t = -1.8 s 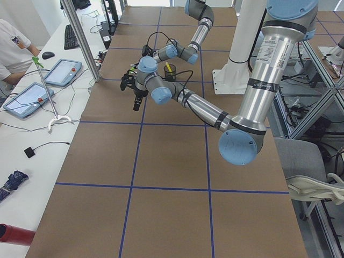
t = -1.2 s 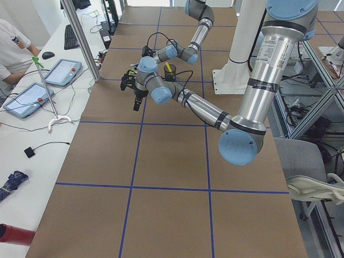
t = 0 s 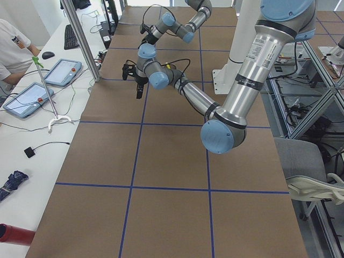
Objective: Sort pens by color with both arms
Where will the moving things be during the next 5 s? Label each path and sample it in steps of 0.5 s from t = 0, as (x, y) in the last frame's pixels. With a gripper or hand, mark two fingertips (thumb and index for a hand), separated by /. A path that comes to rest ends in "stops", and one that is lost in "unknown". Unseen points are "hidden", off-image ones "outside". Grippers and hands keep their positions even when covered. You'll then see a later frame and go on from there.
robot's left gripper: (138, 98)/(140, 86) (147, 83)/(147, 73) (159, 67)/(159, 59) (159, 61)/(163, 55) (162, 62)/(167, 58) (163, 61)/(169, 58) (164, 62)/(169, 59) (167, 64)/(171, 61) (165, 64)/(169, 61) (164, 66)/(168, 63) (165, 67)/(168, 65)
robot's right gripper: (140, 57)/(139, 50) (146, 38)/(147, 34) (151, 28)/(152, 23) stops

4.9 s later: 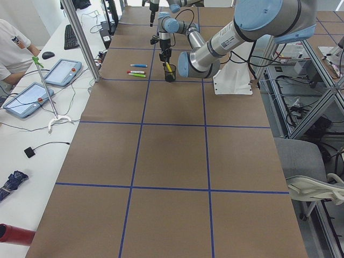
yellow marker: (170, 69) (170, 68) (170, 66) (164, 61) (153, 54) (134, 60) (129, 66) (124, 72) (123, 76) (126, 78) (131, 82)
hand on the right: (38, 54)/(40, 57) (38, 54)/(40, 57) (38, 54)/(40, 57) (38, 54)/(40, 57) (38, 54)/(40, 57) (38, 54)/(40, 57) (26, 42)/(26, 46) (15, 31)/(13, 34) (9, 25)/(6, 28) outside outside
robot's left gripper: (165, 67)/(168, 64) (166, 67)/(168, 65) (167, 64)/(168, 63) (164, 54)/(165, 53) (150, 48)/(150, 47) (132, 55)/(132, 53) (120, 63)/(121, 61) (123, 69)/(124, 67) (125, 72)/(126, 70) (127, 74)/(128, 72) (129, 75)/(130, 68)

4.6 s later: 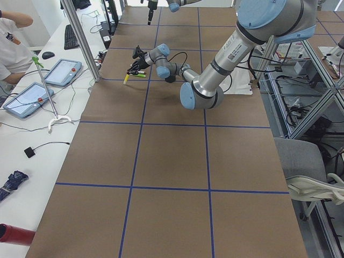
yellow marker: (127, 78) (132, 83) (134, 85) stops
robot's left gripper: (128, 74)/(128, 72) (129, 75)/(131, 67) (128, 73)/(131, 64) (125, 85)/(130, 78) (119, 117)/(126, 106) (117, 144)/(126, 130) (121, 148)/(128, 132) (125, 151)/(131, 135) (129, 157)/(135, 141) (129, 159)/(134, 142) (128, 156)/(134, 140)
robot's right gripper: (149, 26)/(150, 22) (149, 26)/(150, 22) (148, 25)/(149, 21) (147, 21)/(148, 17) (149, 19)/(150, 14) (153, 17)/(153, 12) (155, 16)/(155, 11) stops

